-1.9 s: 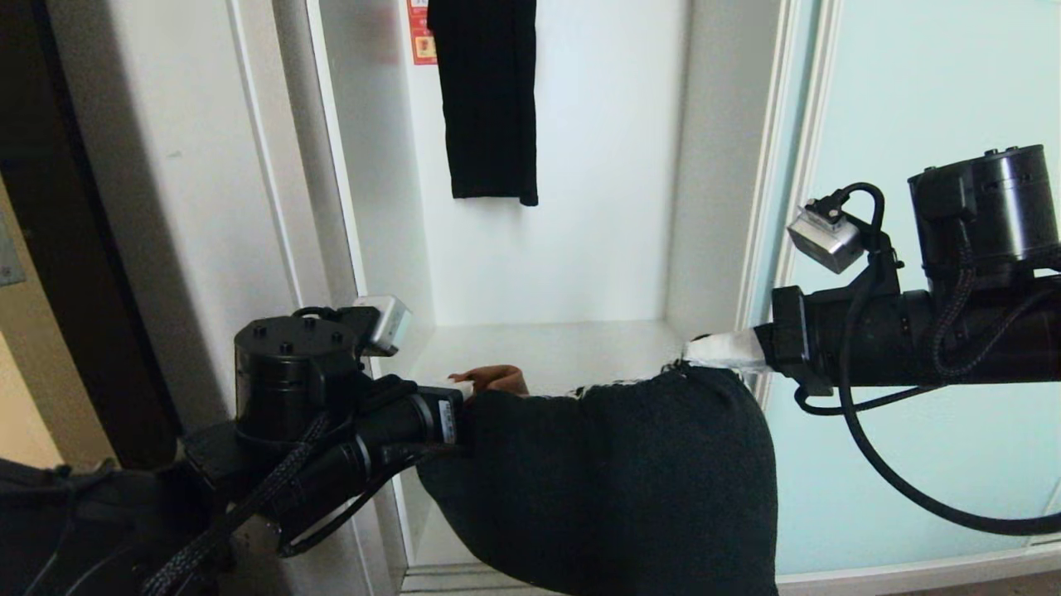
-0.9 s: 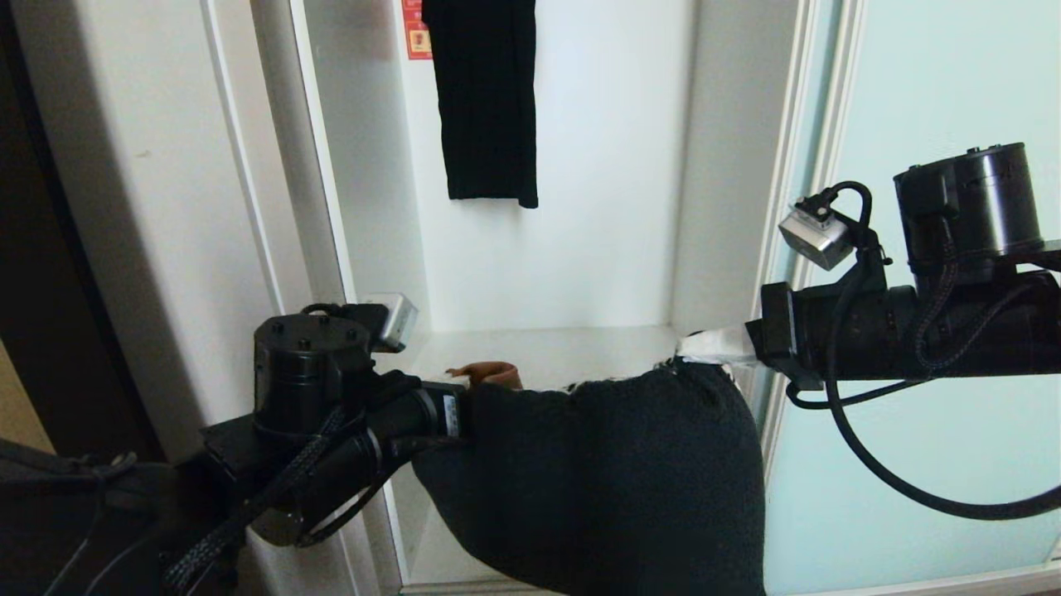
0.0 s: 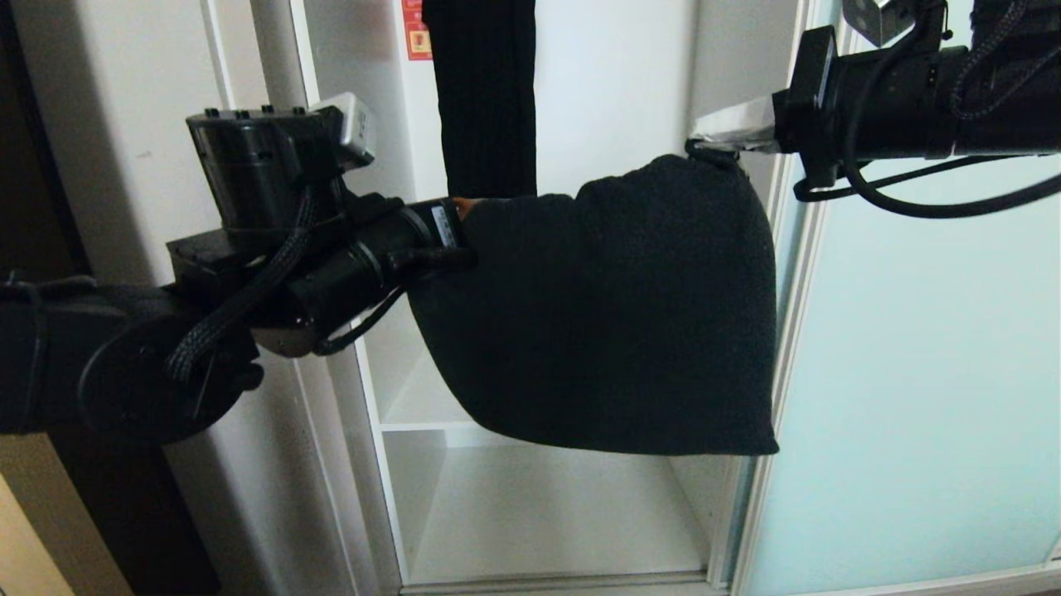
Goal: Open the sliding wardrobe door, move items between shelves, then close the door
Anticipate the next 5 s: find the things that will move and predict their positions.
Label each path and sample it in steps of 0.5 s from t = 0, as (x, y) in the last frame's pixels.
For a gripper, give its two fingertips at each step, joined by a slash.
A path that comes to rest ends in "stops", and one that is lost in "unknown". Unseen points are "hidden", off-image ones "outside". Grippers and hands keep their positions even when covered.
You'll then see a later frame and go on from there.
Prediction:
black and houndstooth cushion: (603, 311) (557, 308) (535, 324) (542, 335) (546, 342) (548, 355) (545, 367) (544, 364) (541, 361) (529, 368) (525, 373)
robot's left gripper: (443, 218)/(444, 218) (430, 211)/(431, 211) (423, 234)/(424, 233) (436, 254)/(436, 254) (444, 278)/(445, 278) (449, 322)/(450, 322) (444, 343)/(445, 343) (438, 320)/(439, 320) (431, 336)/(432, 336) (416, 331)/(417, 331) (401, 312)/(402, 312)
robot's right gripper: (702, 142)/(704, 145) (660, 176)/(662, 177) (640, 217)/(641, 218) (646, 239)/(647, 239) (653, 243)/(654, 244) (648, 272)/(649, 272) (643, 310)/(644, 311) (647, 286)/(648, 286) (628, 307)/(629, 308) (606, 332)/(607, 332) (585, 345)/(586, 346)

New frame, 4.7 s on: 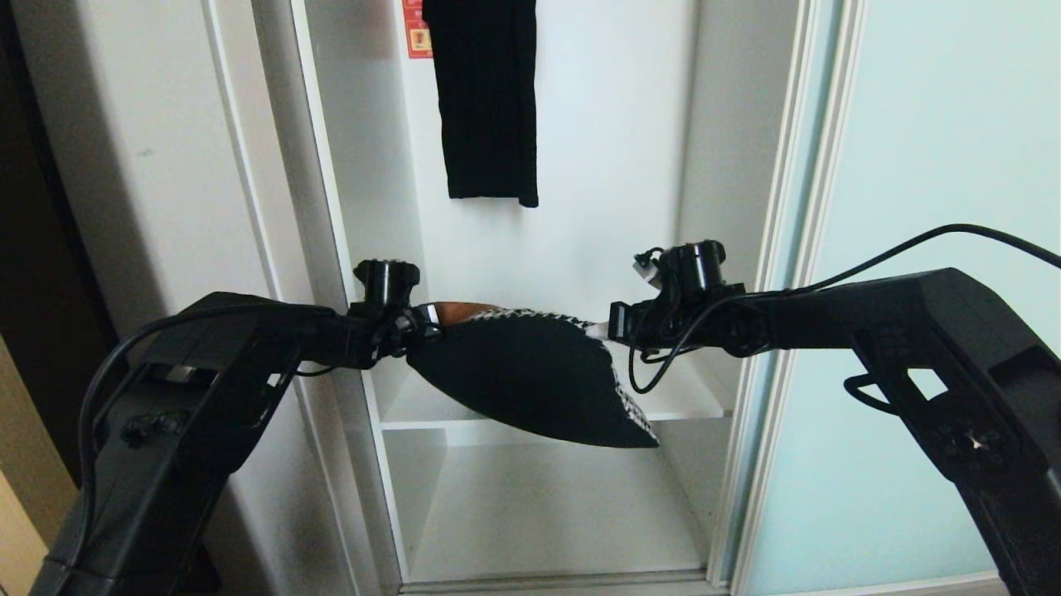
robot's left gripper: (413, 321)/(414, 321) (401, 304)/(401, 304) (403, 321)/(406, 320) (387, 323)/(422, 316) (387, 319)/(438, 311) (395, 375)/(451, 361) (403, 389)/(434, 382) (415, 364)/(416, 364) (422, 357)/(423, 356) (411, 355)/(412, 355) (423, 339)/(423, 338)
robot's right gripper: (599, 334)/(601, 335) (582, 351)/(583, 351) (580, 359)/(581, 359) (580, 352)/(582, 353) (580, 350)/(582, 350) (584, 345)/(585, 346) (586, 341)/(588, 342) (585, 342)/(587, 342) (565, 360)/(567, 360) (561, 369)/(562, 369) (562, 373)/(563, 373)

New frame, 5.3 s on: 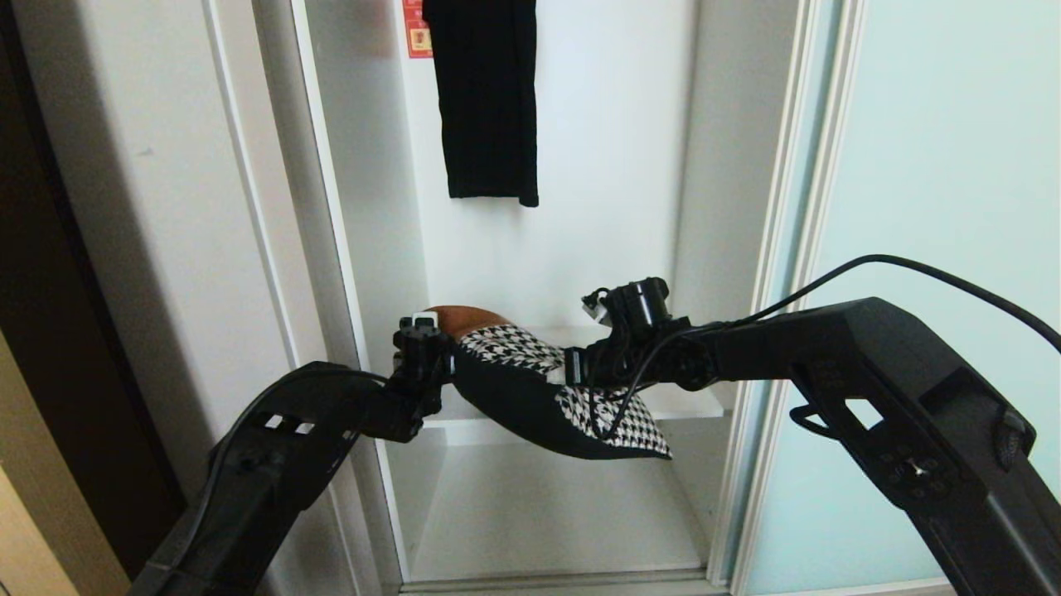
robot's left gripper: (426, 351)/(427, 351) (426, 358)/(427, 358) (423, 369)/(424, 369) (419, 367)/(420, 367) (418, 372)/(419, 372) (417, 372)/(418, 372) (416, 368)/(417, 368) (416, 366)/(417, 366) (406, 356)/(406, 356) (391, 325)/(391, 325) (443, 353)/(444, 352)
robot's right gripper: (561, 376)/(562, 377) (555, 377)/(572, 379) (551, 368)/(586, 372) (559, 351)/(601, 360) (592, 407)/(608, 409) (614, 445)/(614, 445) (621, 463)/(622, 463) (600, 442)/(601, 442) (580, 421)/(580, 421) (579, 413)/(580, 413) (579, 410)/(580, 410)

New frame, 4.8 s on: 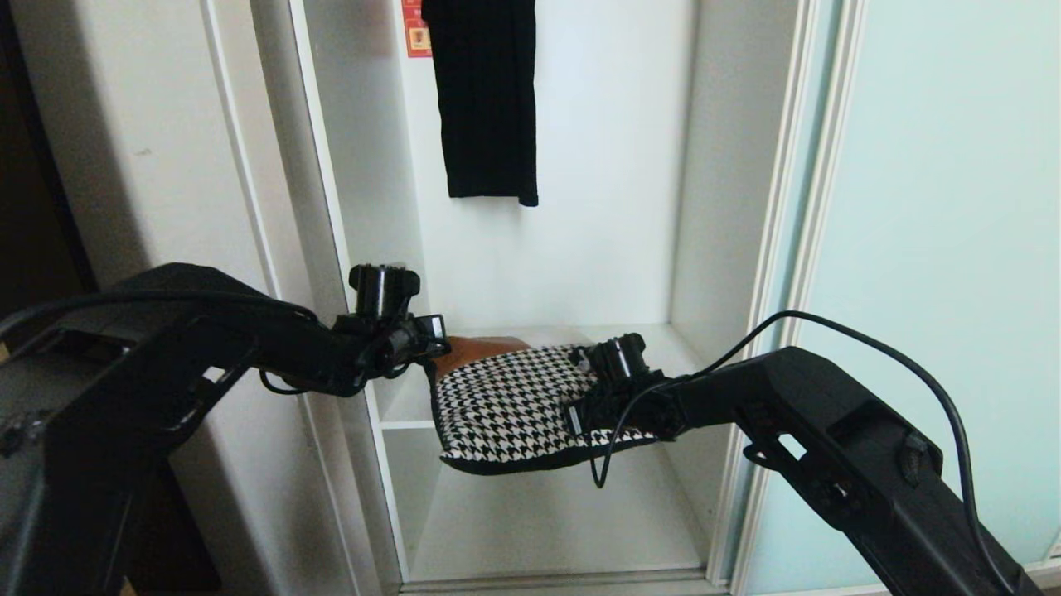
robot's left gripper: (415, 330)/(416, 330) (456, 392)/(457, 392) (438, 460)/(439, 460) (438, 465)/(438, 465) (446, 469)/(447, 469) (449, 464)/(450, 464) (456, 471)/(457, 471) (444, 479)/(445, 479) (457, 494)/(458, 494) (446, 490)/(446, 490) (452, 471)/(452, 472)
robot's right gripper: (579, 411)/(580, 411) (582, 408)/(583, 408) (583, 411)/(584, 411) (583, 408)/(584, 407) (584, 405)/(584, 405) (585, 404)/(586, 403) (589, 401)/(590, 401) (603, 388)/(604, 388) (611, 381)/(612, 381) (625, 370)/(626, 370) (633, 362)/(634, 362)

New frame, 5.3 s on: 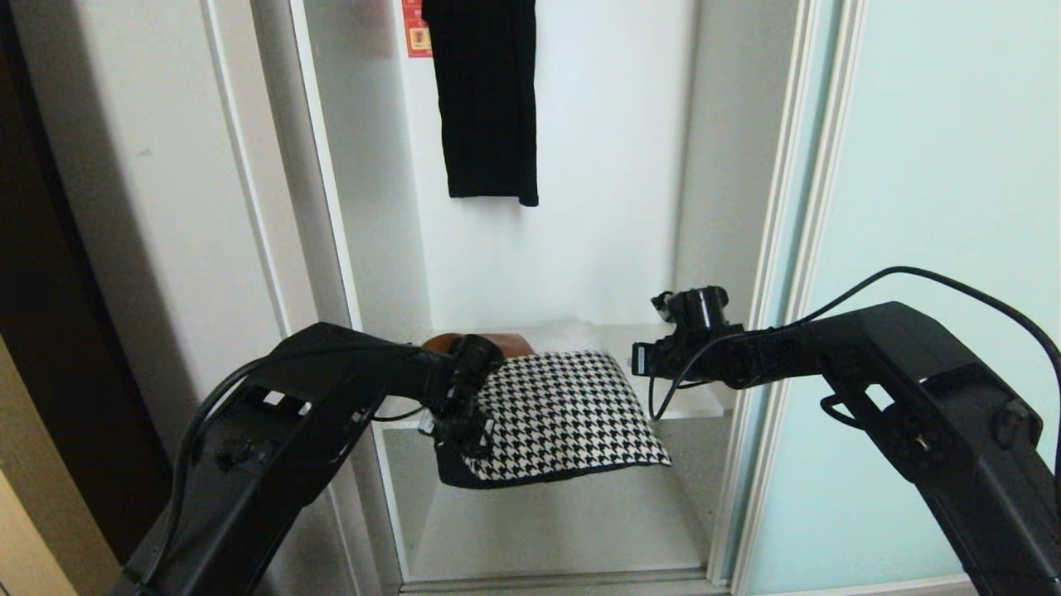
black and houndstooth cushion: (539, 406) (545, 396) (537, 399) (537, 399) (537, 399) (537, 398) (535, 396) (529, 385) (526, 380) (527, 376) (535, 369)
robot's left gripper: (456, 437)/(456, 437) (448, 383)/(449, 384) (447, 347)/(447, 347) (442, 367)/(443, 367) (433, 409)/(434, 409) (438, 410)/(439, 410) (438, 410)/(439, 410) (437, 418)/(438, 418) (427, 425)/(428, 424) (436, 420)/(436, 420) (437, 382)/(438, 382)
robot's right gripper: (636, 363)/(637, 363) (636, 372)/(636, 372) (633, 382)/(634, 382) (615, 412)/(616, 412) (590, 459)/(591, 459) (602, 465)/(603, 465) (612, 452)/(613, 452) (617, 406)/(618, 406) (611, 408)/(612, 408) (607, 394)/(608, 394) (608, 397)/(609, 397)

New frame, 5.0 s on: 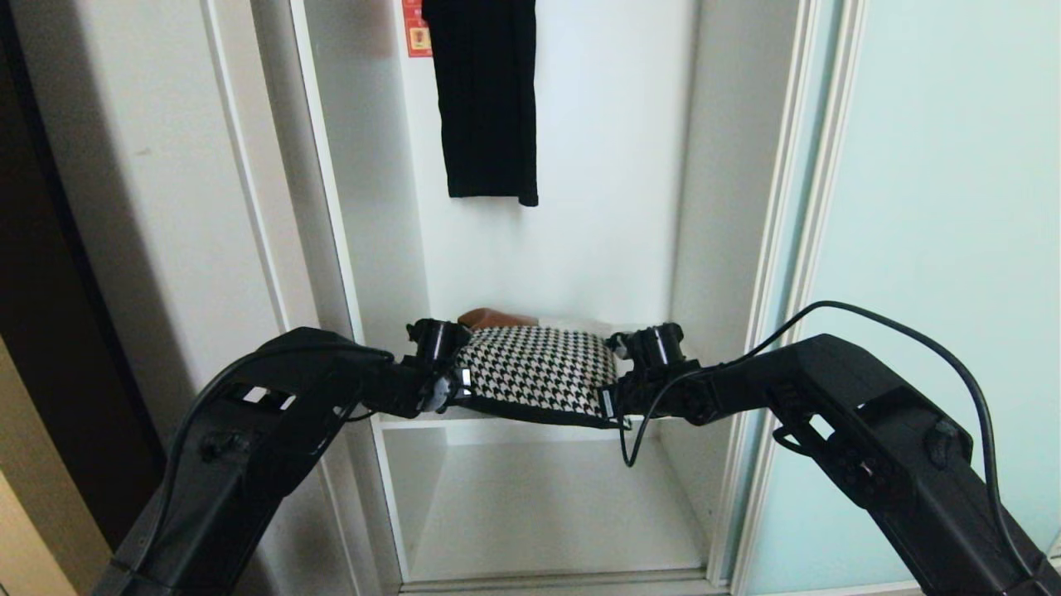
robot's left gripper: (437, 382)/(438, 382) (440, 397)/(441, 397) (438, 394)/(439, 394) (441, 396)/(442, 395) (442, 398)/(442, 397) (442, 399)/(443, 399) (444, 395)/(445, 395) (438, 400)/(438, 400) (404, 376)/(405, 376) (328, 359)/(329, 359) (158, 382)/(160, 381)
robot's right gripper: (608, 397)/(609, 397) (608, 402)/(608, 402) (607, 406)/(608, 406) (607, 409)/(608, 409) (607, 410)/(608, 410) (607, 410)/(607, 410) (607, 410)/(607, 409) (615, 417)/(615, 417) (623, 417)/(624, 416) (661, 451)/(662, 451) (746, 517)/(747, 516)

